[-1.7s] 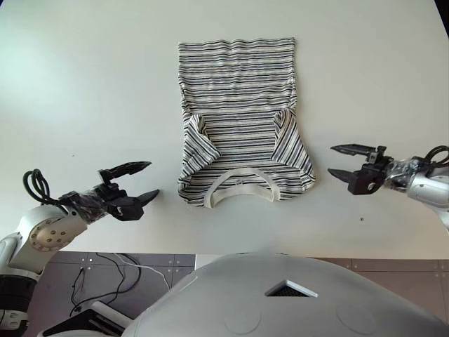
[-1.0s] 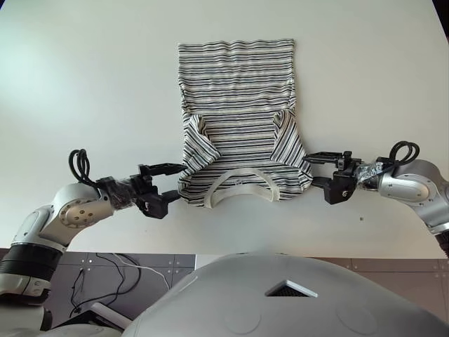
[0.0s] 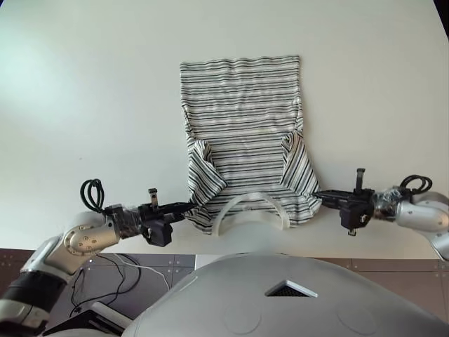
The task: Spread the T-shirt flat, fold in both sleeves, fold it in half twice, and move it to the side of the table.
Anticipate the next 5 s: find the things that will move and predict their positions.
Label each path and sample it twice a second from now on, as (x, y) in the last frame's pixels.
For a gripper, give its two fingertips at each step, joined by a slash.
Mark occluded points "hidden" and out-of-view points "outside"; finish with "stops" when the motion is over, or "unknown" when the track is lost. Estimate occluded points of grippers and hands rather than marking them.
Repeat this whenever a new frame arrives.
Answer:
striped T-shirt: (247, 144) (246, 127) (246, 109) (245, 102) (244, 100) (242, 99) (241, 99) (243, 104) (246, 118) (247, 145) (227, 156)
left gripper: (197, 204)/(195, 208) (192, 150)/(192, 153) (188, 95)/(190, 98) (175, 68)/(189, 76) (157, 59)/(189, 75) (130, 63)/(178, 72) (143, 50)/(188, 69) (168, 24)/(207, 70) (138, 35)/(184, 76) (53, 18)/(127, 49) (86, 25)/(150, 58)
right gripper: (313, 193)/(316, 197) (310, 140)/(310, 145) (306, 87)/(305, 93) (305, 62)/(299, 69) (303, 57)/(294, 63) (309, 41)/(291, 52) (305, 44)/(288, 60) (295, 80)/(289, 105) (296, 108)/(289, 132) (293, 146)/(285, 171) (269, 136)/(258, 169)

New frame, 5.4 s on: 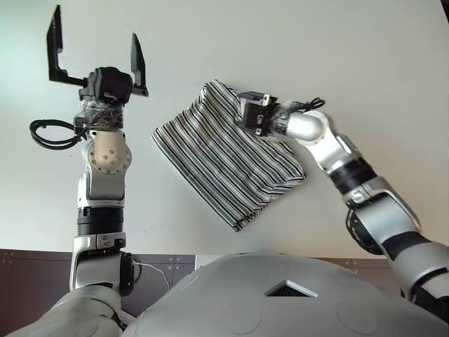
striped T-shirt: (227, 156) (247, 118) (259, 112) (251, 123) (243, 124) (243, 125) (243, 125) (243, 125) (243, 124) (245, 141) (245, 130)
left gripper: (59, 5)/(134, 32) (66, 0)/(140, 21) (182, 36)/(213, 80) (233, 121)/(231, 152) (191, 72)/(212, 110) (200, 108)/(209, 138) (209, 144)/(207, 166) (212, 165)/(207, 176) (211, 165)/(209, 171) (208, 163)/(206, 171) (200, 127)/(201, 135)
right gripper: (237, 95)/(236, 123) (264, 66)/(253, 86) (316, 11)/(288, 35) (312, 50)/(288, 80) (307, 88)/(289, 117) (294, 117)/(286, 142) (282, 146)/(283, 168) (275, 165)/(279, 181) (278, 169)/(284, 177) (294, 177)/(294, 187) (291, 116)/(287, 126)

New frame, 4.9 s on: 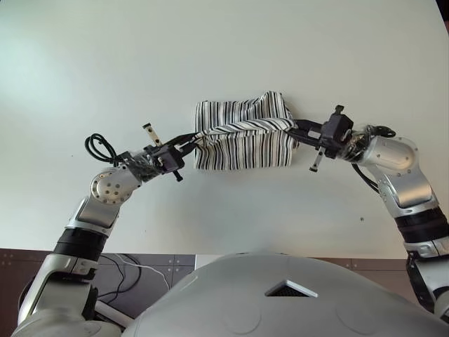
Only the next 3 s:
striped T-shirt: (245, 133) (245, 118) (245, 108) (245, 107) (269, 104) (331, 102) (392, 100)
left gripper: (200, 133)/(200, 140) (199, 100)/(204, 112) (183, 77)/(198, 96) (145, 61)/(177, 81) (129, 42)/(173, 54) (146, 36)/(190, 44) (162, 29)/(208, 34)
right gripper: (291, 121)/(288, 131) (291, 95)/(282, 109) (297, 59)/(281, 76) (282, 52)/(265, 69) (260, 78)/(247, 91) (295, 54)/(274, 64) (329, 29)/(301, 36)

